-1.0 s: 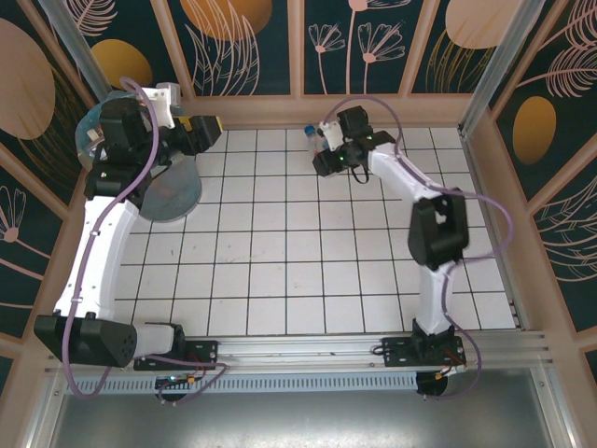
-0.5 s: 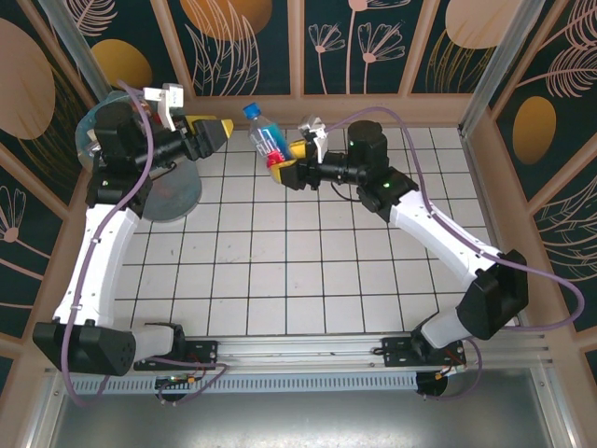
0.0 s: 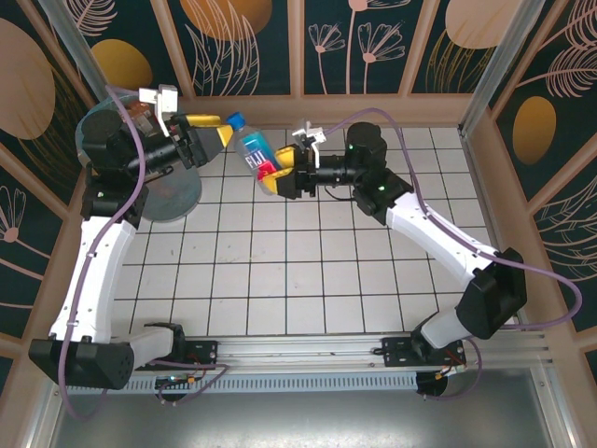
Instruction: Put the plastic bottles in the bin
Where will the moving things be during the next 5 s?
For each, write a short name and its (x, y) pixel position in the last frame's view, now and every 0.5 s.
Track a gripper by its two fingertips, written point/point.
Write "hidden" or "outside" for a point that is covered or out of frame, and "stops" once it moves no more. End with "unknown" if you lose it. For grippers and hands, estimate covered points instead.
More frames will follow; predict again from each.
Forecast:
clear Fiji bottle with blue cap: (256, 155) (241, 143) (226, 131) (204, 129) (180, 128) (157, 128) hidden hidden hidden (156, 142) (156, 142)
robot's left gripper: (219, 119)/(229, 128) (226, 127)/(230, 130) (208, 103)/(211, 104) (139, 76)/(147, 74) (138, 82)/(148, 81) (115, 94)/(126, 93) (125, 124)/(135, 124) (131, 141)/(141, 140) (133, 136)/(153, 134) (136, 108)/(143, 108) (162, 138)/(163, 138)
robot's right gripper: (265, 179)/(267, 165) (252, 192)/(253, 178) (252, 178)/(266, 154) (270, 179)/(292, 156) (264, 184)/(286, 161) (265, 187)/(288, 164) (263, 190)/(285, 167) (260, 197)/(281, 175) (254, 198)/(276, 176) stops

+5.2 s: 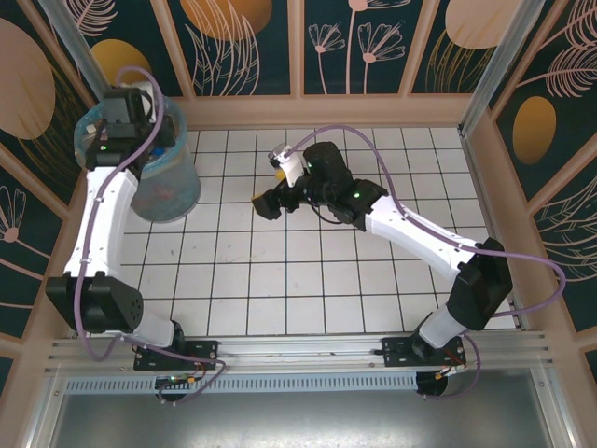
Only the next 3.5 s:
robot's left gripper: (152, 124)/(164, 123) (194, 137)/(210, 140) (190, 206)/(206, 207) (177, 217)/(200, 217) (176, 206)/(200, 206) (165, 206)/(194, 203) (159, 204)/(192, 199) (158, 205)/(191, 199)
robot's right gripper: (254, 200)/(276, 177) (341, 147)/(373, 147) (401, 191)/(433, 199) (402, 204)/(434, 209) (413, 205)/(444, 213) (414, 200)/(445, 209) stops

